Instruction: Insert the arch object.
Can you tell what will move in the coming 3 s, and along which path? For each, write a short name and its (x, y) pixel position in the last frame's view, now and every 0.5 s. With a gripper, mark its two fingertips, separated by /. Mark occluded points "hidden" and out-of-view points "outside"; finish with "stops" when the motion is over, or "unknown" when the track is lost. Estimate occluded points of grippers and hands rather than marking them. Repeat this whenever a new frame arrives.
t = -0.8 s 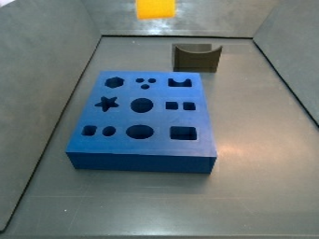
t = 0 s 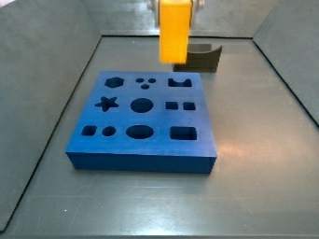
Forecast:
yellow arch block: (174, 29) (174, 48) (179, 58) (179, 59) (179, 59) (183, 67) (179, 78)
gripper: (185, 25)/(163, 25) (184, 44)/(164, 43) (189, 53)/(171, 53) (197, 55)/(178, 54) (188, 55)/(169, 54) (193, 61)/(174, 61) (187, 77)/(169, 77)

